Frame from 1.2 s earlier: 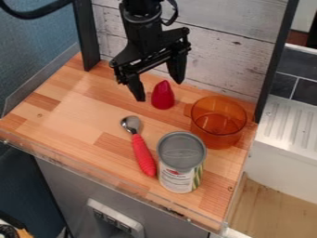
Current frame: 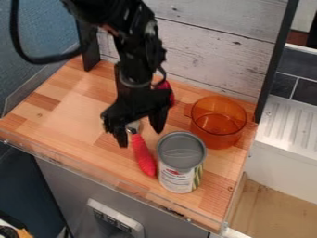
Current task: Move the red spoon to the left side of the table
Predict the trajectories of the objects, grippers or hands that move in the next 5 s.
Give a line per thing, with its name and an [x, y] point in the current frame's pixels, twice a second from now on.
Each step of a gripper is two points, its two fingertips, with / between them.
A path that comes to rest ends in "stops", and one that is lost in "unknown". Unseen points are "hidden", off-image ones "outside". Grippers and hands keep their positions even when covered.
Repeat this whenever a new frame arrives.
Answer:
red-handled spoon: [139, 145] [140, 145] [143, 145] [128, 137] [102, 119] [69, 96] [64, 100] [66, 108] stops
black robot gripper: [124, 147]/[159, 132] [130, 165]/[161, 151] [141, 165]/[159, 158] [123, 160]/[143, 153] [94, 142]/[114, 139] [58, 116]/[79, 115] [50, 117]/[68, 119] [48, 123]/[66, 127] [43, 122]/[70, 126] [39, 115]/[71, 117] [32, 98]/[67, 99]

